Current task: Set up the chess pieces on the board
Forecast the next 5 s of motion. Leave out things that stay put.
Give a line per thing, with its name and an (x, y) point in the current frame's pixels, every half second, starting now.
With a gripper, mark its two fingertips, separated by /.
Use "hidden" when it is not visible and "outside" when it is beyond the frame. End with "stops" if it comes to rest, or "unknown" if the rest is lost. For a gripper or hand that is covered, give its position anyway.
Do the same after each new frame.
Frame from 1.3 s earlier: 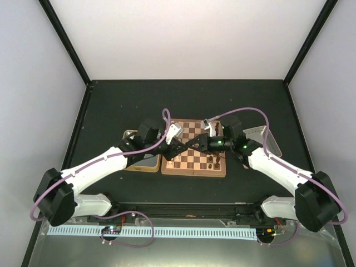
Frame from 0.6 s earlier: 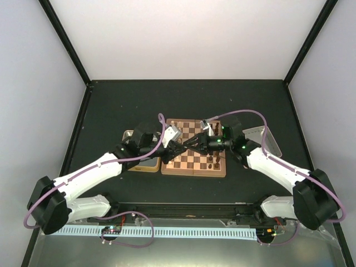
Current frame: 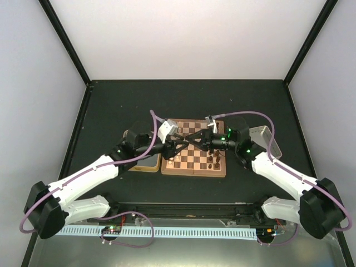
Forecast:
white chess pawn: (185, 138) (187, 128) (189, 126) (189, 126) (185, 132) (179, 154) hidden hidden hidden (176, 165) (176, 165)
robot's left gripper: (184, 139)/(188, 144) (183, 124)/(188, 132) (184, 123)/(188, 127) (187, 125)/(188, 126) (183, 132)/(184, 133) (177, 156)/(179, 157) (176, 162)/(178, 163) (177, 164)/(178, 165) (176, 164)/(179, 165) (175, 162)/(182, 166) (169, 142)/(179, 147)
robot's right gripper: (186, 138)/(187, 139) (188, 123)/(188, 125) (189, 122)/(188, 124) (189, 123)/(188, 125) (199, 124)/(199, 132) (214, 130)/(221, 136) (217, 134)/(226, 139) (224, 132)/(234, 138) (225, 133)/(235, 139) (227, 133)/(236, 139) (231, 134)/(242, 140)

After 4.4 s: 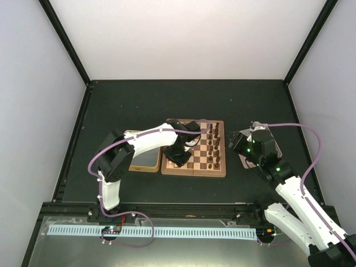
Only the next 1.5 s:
robot's left gripper: (175, 163)/(181, 166) (174, 146)/(183, 151) (128, 129)/(149, 136) (100, 129)/(124, 132)
robot's right gripper: (227, 133)/(236, 139) (230, 134)/(240, 140) (237, 129)/(254, 132) (270, 128)/(295, 135)

